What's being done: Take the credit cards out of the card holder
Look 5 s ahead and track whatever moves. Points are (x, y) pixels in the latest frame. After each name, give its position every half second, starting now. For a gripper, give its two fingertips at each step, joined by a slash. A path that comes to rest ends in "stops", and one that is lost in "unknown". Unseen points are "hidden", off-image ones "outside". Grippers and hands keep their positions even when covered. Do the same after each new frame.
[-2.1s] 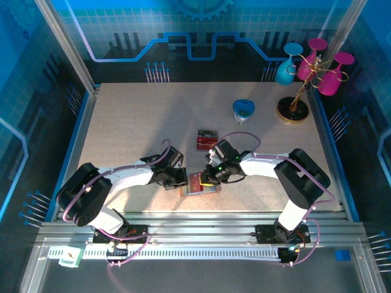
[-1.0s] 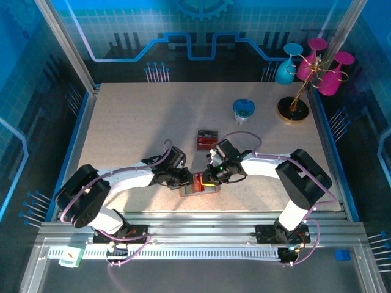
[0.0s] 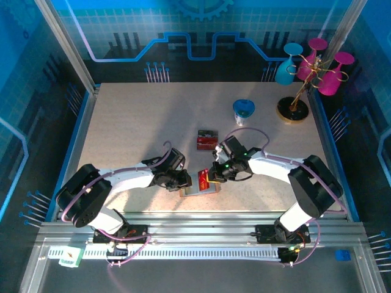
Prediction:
red credit card: (204, 179) (207, 165) (210, 151) (210, 145) (209, 140) (208, 139) (207, 141) hidden hidden hidden (207, 141)
robot's left gripper: (187, 186)/(190, 185) (187, 184)/(190, 184) (183, 182)/(186, 181) (180, 183)/(184, 181) (178, 182)/(181, 181) (176, 181)/(180, 179) (176, 182)/(180, 180) (178, 182)/(181, 181) (179, 183)/(181, 182) stops
robot's right gripper: (208, 180)/(209, 180) (213, 173)/(213, 173) (215, 151)/(215, 151) (213, 139)/(213, 139) (213, 134)/(213, 134) (212, 138)/(212, 138) (211, 140)/(212, 135) (204, 145)/(206, 140) (204, 168)/(206, 166) (192, 177)/(195, 177) (190, 184)/(194, 184)

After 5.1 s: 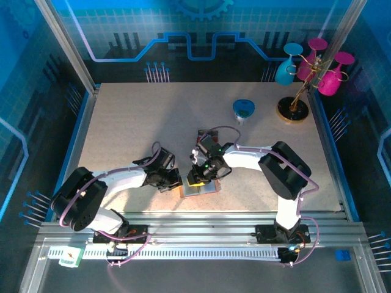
robot's left gripper: (180, 185)/(181, 185) (180, 185)/(181, 185) (181, 185)/(181, 184) (180, 184)/(181, 184) (183, 180)/(187, 178) (186, 182)/(191, 180) (188, 183)/(192, 181) (190, 183)/(190, 183) (188, 183)/(188, 183) (192, 176)/(196, 174) (199, 177)/(207, 174)
robot's right gripper: (190, 185)/(193, 185) (191, 185)/(195, 185) (193, 185)/(198, 185) (195, 186)/(200, 186) (196, 186)/(200, 186) (196, 185)/(199, 186) (196, 185)/(199, 186) (196, 184)/(199, 185) (197, 174)/(201, 175) (201, 171)/(205, 172) (207, 168)/(211, 169)

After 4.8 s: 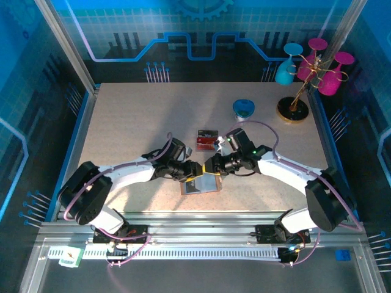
robot's left gripper: (196, 177)/(202, 174) (205, 178)/(213, 175) (208, 182)/(217, 179) (209, 180)/(218, 176) (195, 178)/(204, 174) (185, 182)/(191, 178) (186, 182)/(189, 181) (187, 183)/(188, 182) (186, 185)/(187, 184) stops
robot's right gripper: (204, 170)/(208, 171) (215, 167)/(218, 168) (218, 171)/(222, 173) (217, 171)/(221, 172) (214, 173)/(218, 175) (201, 177)/(205, 178) (194, 178)/(198, 179) (193, 179)/(197, 180) (193, 181)/(197, 182) stops

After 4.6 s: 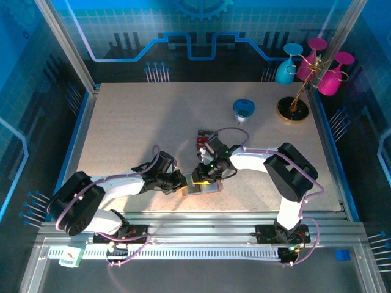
robot's right gripper: (194, 182)/(199, 183) (195, 182)/(201, 182) (196, 181)/(202, 181) (195, 180)/(202, 181) (196, 180)/(202, 181) (197, 182)/(203, 183) (198, 182)/(203, 183) (199, 182)/(202, 183) (200, 182)/(201, 182) (201, 181)/(202, 181) (204, 180)/(205, 180)

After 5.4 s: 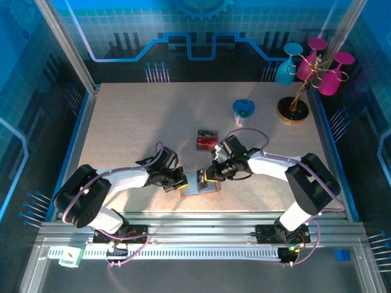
black credit card: (202, 179) (205, 174) (209, 169) (213, 163) (217, 160) (219, 159) (220, 158) (223, 154) (220, 146) (214, 138) (211, 133)
robot's left gripper: (186, 184)/(186, 184) (183, 185)/(185, 184) (181, 183)/(184, 182) (180, 183)/(182, 182) (186, 184)/(188, 183) (190, 184)/(193, 183) (191, 182)/(194, 181) (183, 181)/(186, 179) (176, 183)/(179, 181) (171, 185)/(175, 184) (171, 186)/(174, 185)
robot's right gripper: (206, 179)/(207, 179) (208, 178)/(208, 178) (212, 169)/(212, 169) (216, 163)/(216, 163) (219, 160)/(220, 160) (222, 162)/(223, 162) (223, 160)/(223, 160) (221, 154)/(221, 154) (218, 144)/(218, 144) (212, 135)/(212, 135) (210, 129)/(210, 129)

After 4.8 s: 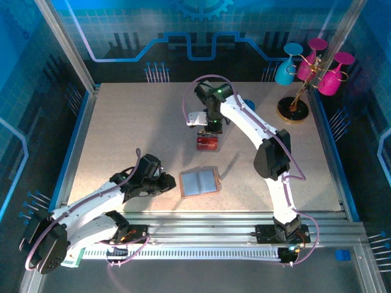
robot's left gripper: (171, 186)/(174, 185) (170, 187)/(174, 185) (170, 188)/(174, 186) (170, 188)/(175, 186) (167, 189)/(177, 185) (163, 181)/(180, 176) (155, 168)/(175, 164) (135, 153)/(157, 150) (126, 140)/(148, 138) (119, 137)/(140, 134) (126, 137)/(147, 136)
robot's right gripper: (210, 131)/(210, 131) (211, 129)/(211, 129) (211, 133)/(211, 133) (211, 129)/(211, 126) (212, 132)/(213, 122) (214, 140)/(217, 121) (226, 150)/(234, 129) (244, 151)/(261, 138) (256, 146)/(277, 141) (254, 137)/(275, 135) (253, 136)/(274, 134)

